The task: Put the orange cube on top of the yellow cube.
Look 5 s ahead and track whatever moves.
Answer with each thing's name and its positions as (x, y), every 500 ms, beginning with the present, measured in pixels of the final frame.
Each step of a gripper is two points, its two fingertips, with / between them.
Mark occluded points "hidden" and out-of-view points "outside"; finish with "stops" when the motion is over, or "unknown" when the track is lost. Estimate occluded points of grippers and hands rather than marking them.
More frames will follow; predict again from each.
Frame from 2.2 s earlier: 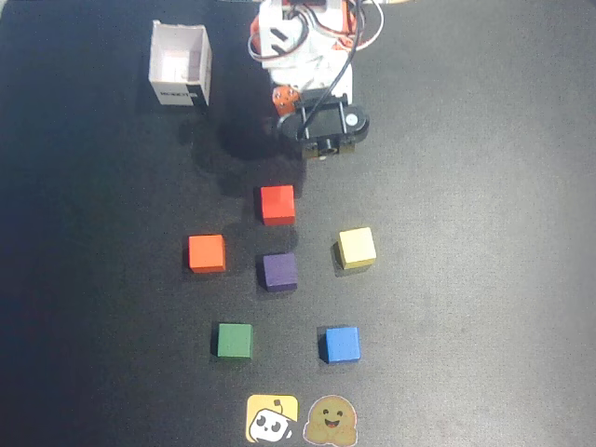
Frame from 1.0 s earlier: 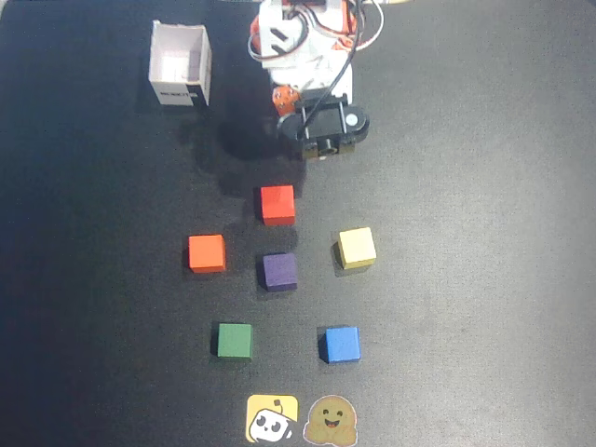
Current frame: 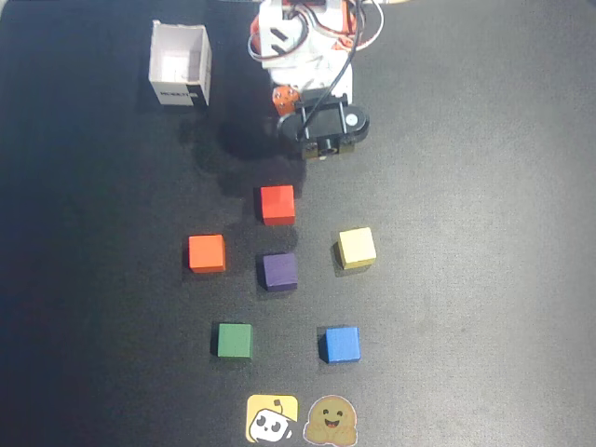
gripper: (311, 166)/(311, 166) (311, 166)/(311, 166) (311, 166)/(311, 164) (309, 169)/(309, 159) (280, 196)/(282, 183) (230, 220)/(238, 205) (218, 240)/(230, 221) (217, 243)/(219, 222) (218, 249)/(221, 217) (219, 257)/(222, 225) (219, 260)/(221, 237)

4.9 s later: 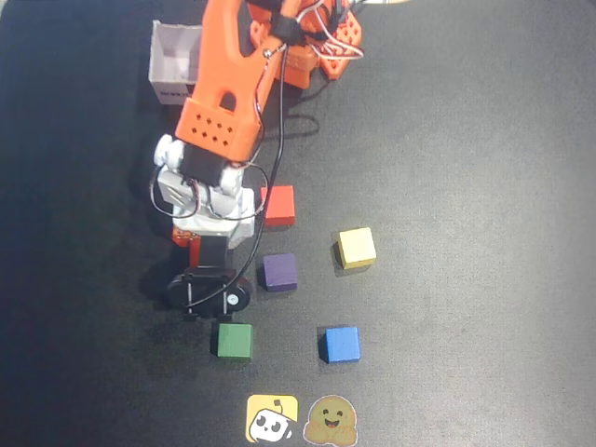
orange cube: (207, 253) (209, 243) (211, 233) (283, 210) (342, 217) (354, 235) (356, 238) (359, 238) stops
gripper: (218, 261)/(221, 234) (219, 260)/(221, 241) (219, 238)/(222, 219) (277, 230)/(278, 212) (357, 232)/(353, 215) (366, 244)/(360, 228) (365, 242)/(358, 225) (367, 242)/(360, 225) (367, 243)/(360, 226) (366, 242)/(359, 223) (369, 241)/(359, 215)

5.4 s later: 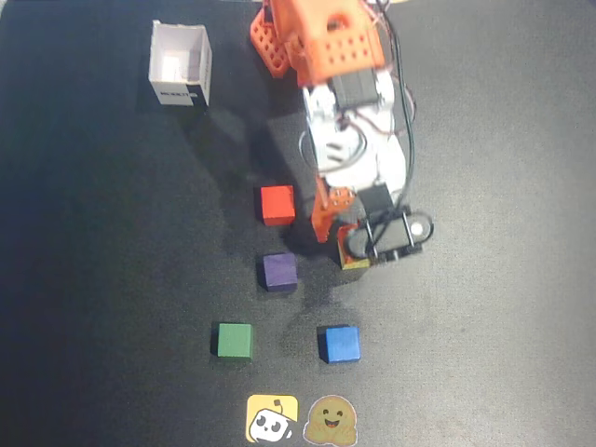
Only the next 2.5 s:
gripper: (372, 243)/(363, 216) (351, 228)/(348, 218) (308, 192)/(308, 192) (301, 179)/(301, 179) (303, 166)/(303, 166) (303, 166)/(303, 166)

